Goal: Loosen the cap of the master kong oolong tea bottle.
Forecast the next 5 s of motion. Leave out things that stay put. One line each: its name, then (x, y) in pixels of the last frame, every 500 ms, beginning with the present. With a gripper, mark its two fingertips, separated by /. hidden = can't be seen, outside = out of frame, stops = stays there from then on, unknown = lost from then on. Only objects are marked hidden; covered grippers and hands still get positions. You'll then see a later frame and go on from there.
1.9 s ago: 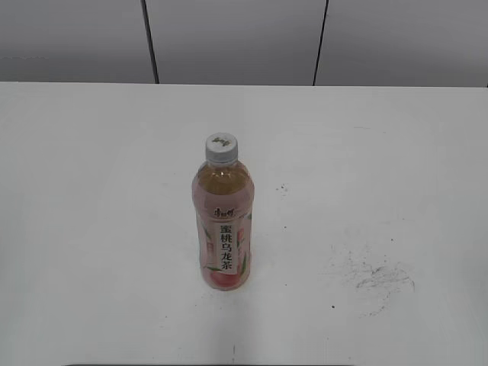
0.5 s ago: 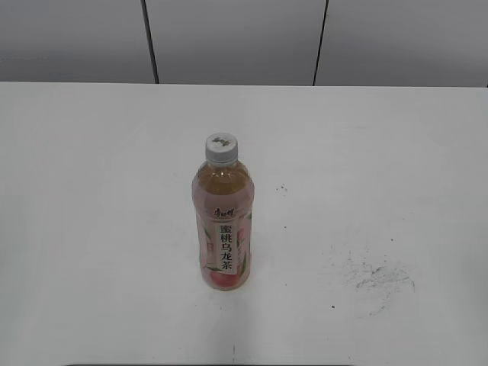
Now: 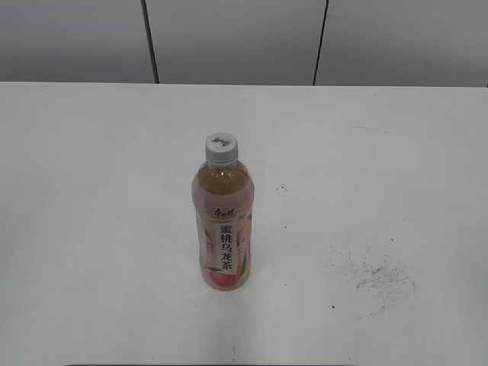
robot's left gripper: outside outside outside (23, 76)/(66, 76) (74, 112)/(110, 117) (116, 136)/(143, 161) (180, 151)/(200, 188) (239, 159)/(258, 193) (247, 174)/(263, 203) (250, 177)/(263, 203) (250, 177)/(263, 203)

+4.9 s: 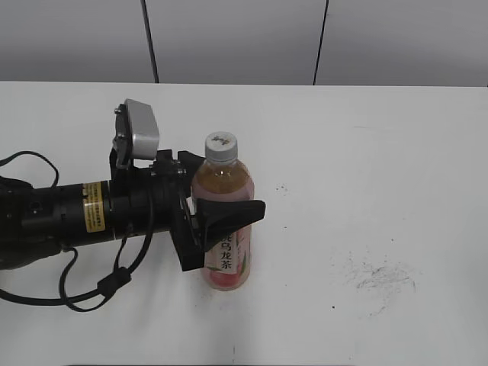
robot's right gripper: outside outside outside (322, 102)/(336, 84) (196, 101)/(228, 82) (200, 109)/(235, 92) (195, 126)/(232, 110) (197, 159)/(233, 141) (204, 156)/(236, 141) stops

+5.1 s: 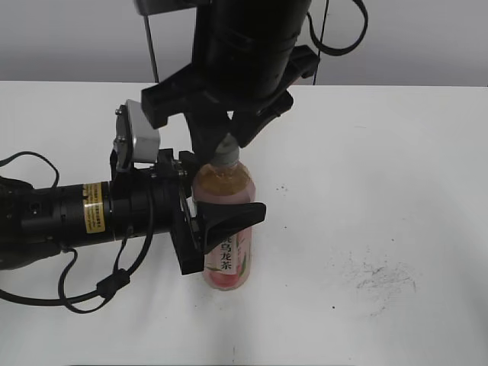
robot's right gripper: (202, 159)/(233, 145) (206, 161)/(231, 149) (210, 164)/(225, 147) (217, 166)/(220, 144) (224, 166)/(213, 144) (230, 159)/(204, 147) (223, 180)/(212, 132) (200, 169)/(236, 141) (210, 163)/(227, 147) (221, 167)/(215, 145) (230, 162)/(202, 153)

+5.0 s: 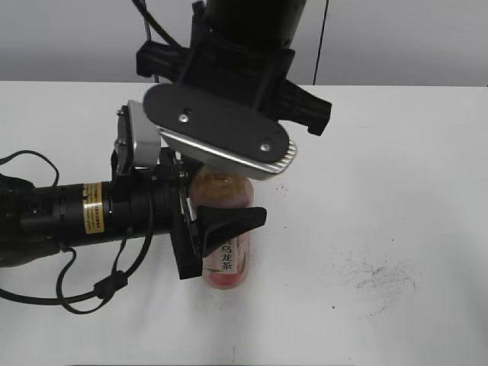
robot's right gripper: (229, 162)/(201, 154) (229, 180)/(201, 136) (203, 166)/(244, 135) (206, 163)/(229, 149) (212, 169)/(220, 148) (228, 169)/(204, 154) (235, 172)/(199, 153) (215, 186)/(225, 138) (201, 176)/(242, 143) (211, 169)/(228, 152) (224, 173)/(216, 150)

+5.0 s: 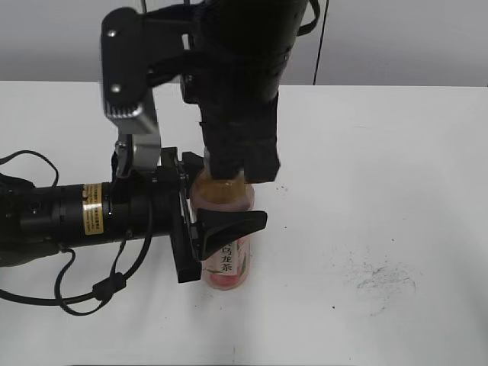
robot's right gripper: (226, 172)/(215, 150) (229, 164)/(200, 161) (234, 182)/(193, 142) (201, 174)/(241, 138) (209, 163)/(232, 149) (211, 165)/(225, 145) (231, 163)/(209, 145) (232, 161)/(202, 149) (220, 173)/(224, 120) (190, 177)/(233, 141) (214, 166)/(231, 149)

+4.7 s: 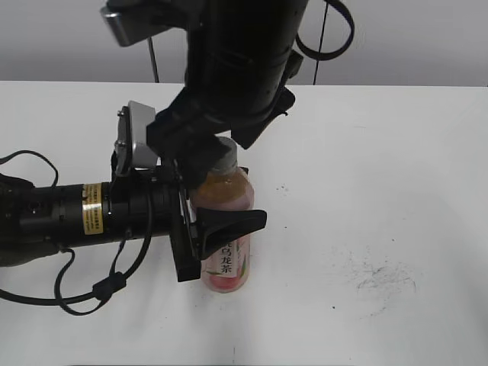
robot's right gripper: (196, 179)/(236, 146) (218, 168)/(227, 147) (233, 167)/(214, 148) (234, 156)/(205, 156) (231, 151)/(202, 154) (229, 160)/(199, 150) (225, 170)/(188, 134) (219, 171)/(211, 123) (223, 172)/(224, 140) (226, 168)/(220, 145) (233, 165)/(213, 146)

